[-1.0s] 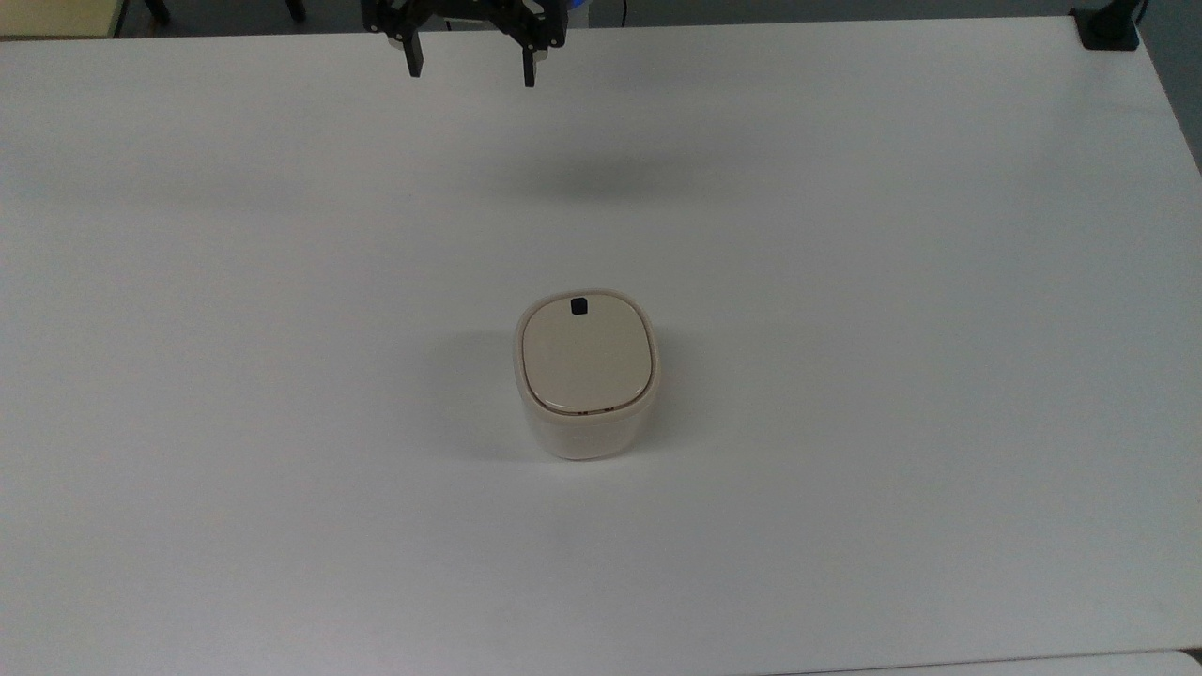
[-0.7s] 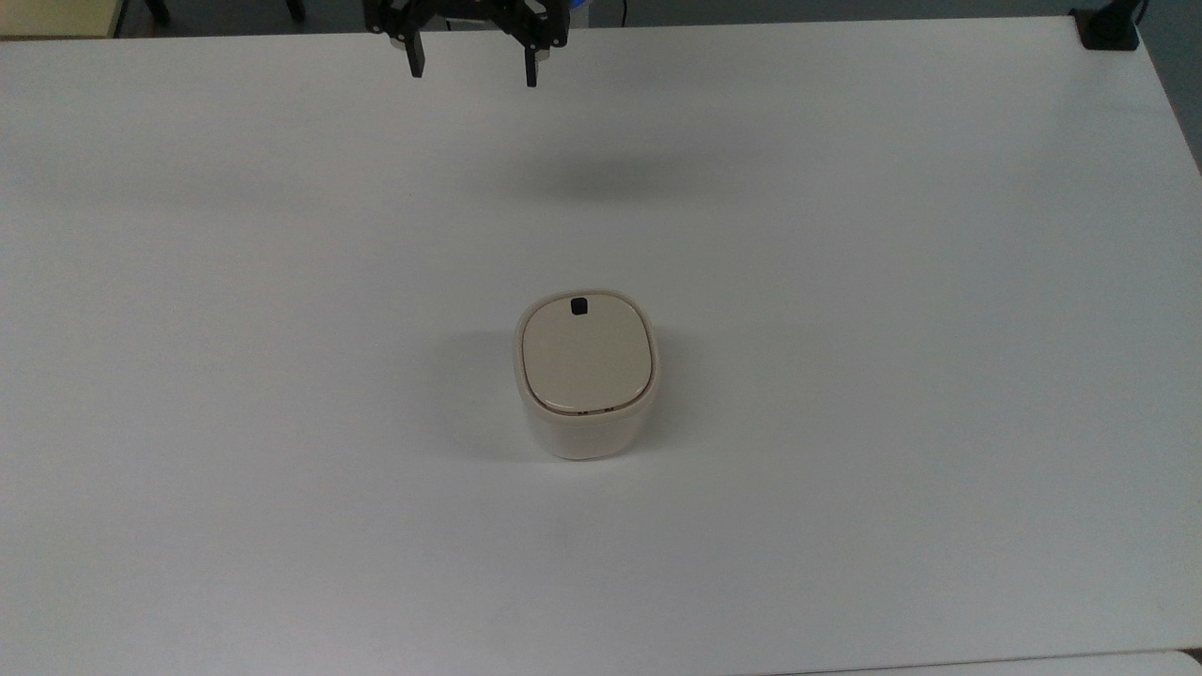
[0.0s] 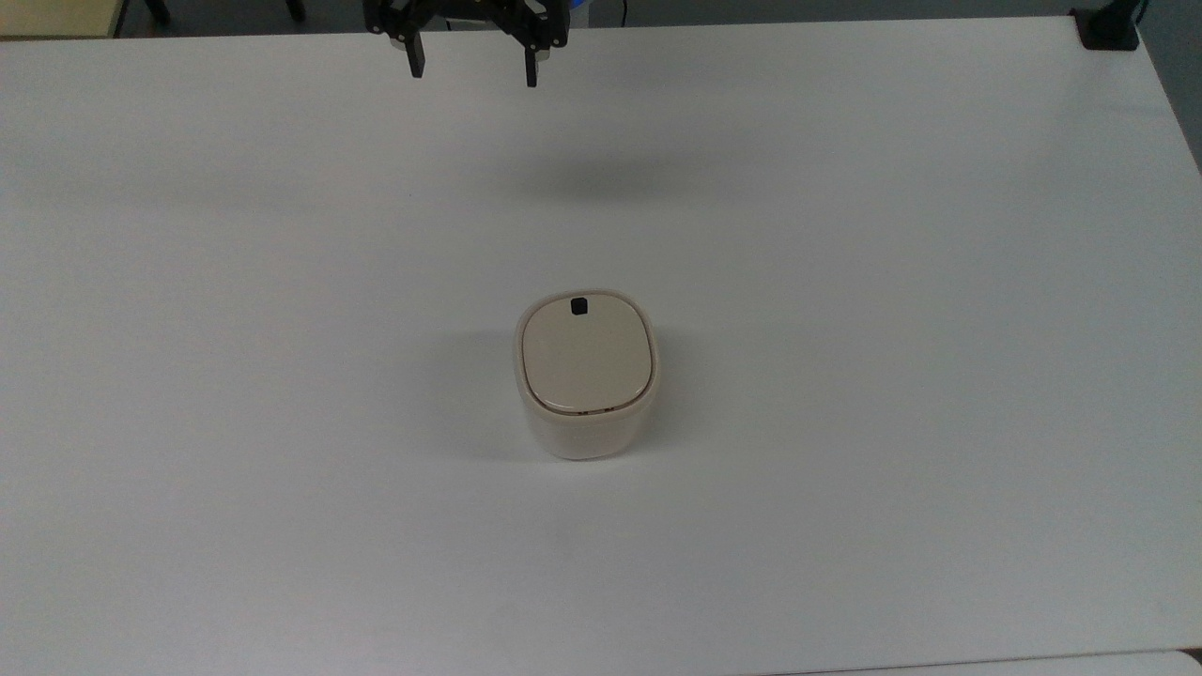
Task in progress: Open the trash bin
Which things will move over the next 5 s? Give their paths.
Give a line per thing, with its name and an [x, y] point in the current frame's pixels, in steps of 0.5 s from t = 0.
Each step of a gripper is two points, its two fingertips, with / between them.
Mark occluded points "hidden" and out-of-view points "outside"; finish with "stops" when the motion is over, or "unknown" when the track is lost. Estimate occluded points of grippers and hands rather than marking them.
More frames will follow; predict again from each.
gripper: [425, 74]/[529, 83] [425, 81]/[529, 87] [429, 148]/[531, 162] [499, 217]/[562, 234] [571, 285]/[571, 285] [579, 316]/[580, 317] [582, 325]/[583, 326] [577, 314]/[578, 315] [537, 221]/[538, 223] [493, 125]/[548, 148] [433, 76]/[538, 97]

